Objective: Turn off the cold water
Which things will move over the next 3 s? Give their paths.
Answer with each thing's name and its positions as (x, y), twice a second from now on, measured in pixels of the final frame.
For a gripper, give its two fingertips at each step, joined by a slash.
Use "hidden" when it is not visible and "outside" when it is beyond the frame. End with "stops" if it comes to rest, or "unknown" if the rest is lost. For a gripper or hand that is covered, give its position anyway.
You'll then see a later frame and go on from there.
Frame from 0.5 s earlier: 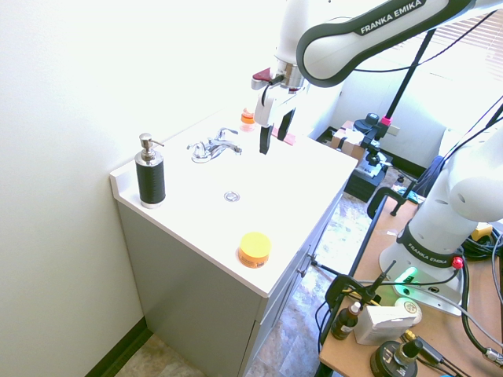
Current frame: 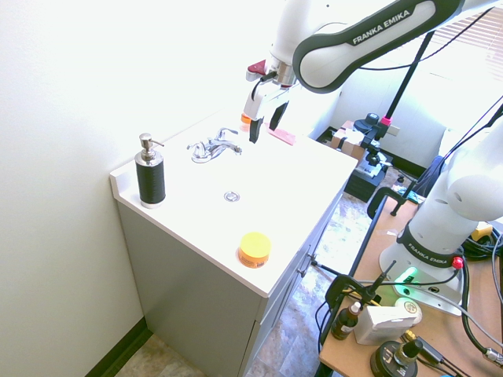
robot gripper: (253, 141)/(272, 130) (240, 135)/(260, 123) (233, 132)/(252, 120) (234, 135)/(253, 122) (237, 132)/(256, 119) (236, 129)/(256, 117) (234, 126)/(254, 115)

